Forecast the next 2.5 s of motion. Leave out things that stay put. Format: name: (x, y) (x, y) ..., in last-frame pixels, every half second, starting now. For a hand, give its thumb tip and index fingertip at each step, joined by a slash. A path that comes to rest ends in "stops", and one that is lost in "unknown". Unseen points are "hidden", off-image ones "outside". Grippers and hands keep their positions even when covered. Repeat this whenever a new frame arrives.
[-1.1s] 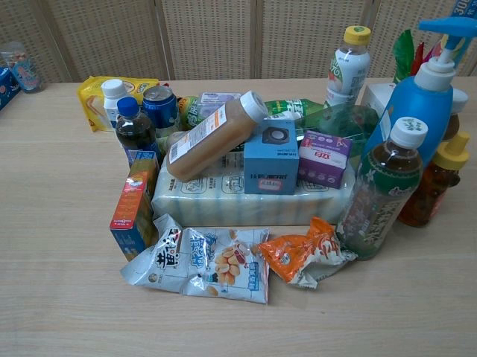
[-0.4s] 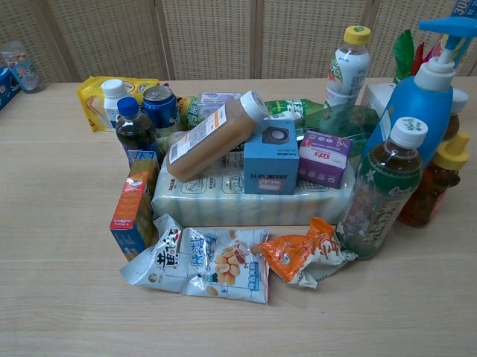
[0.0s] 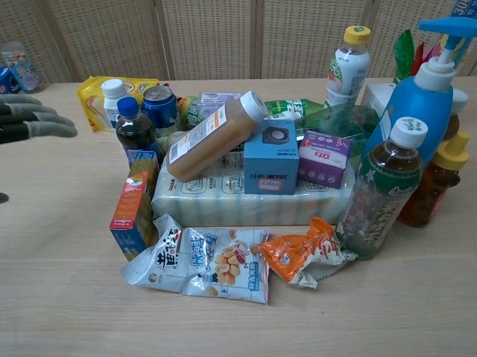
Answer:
orange and blue carton: (136, 206) (137, 206) (132, 207) (107, 213) (62, 181) (20, 89)
five-fingered robot hand: (7, 198)/(75, 133) (81, 218)/(149, 168) (94, 230)/(159, 186) (66, 235)/(125, 199) (37, 237)/(92, 212) outside

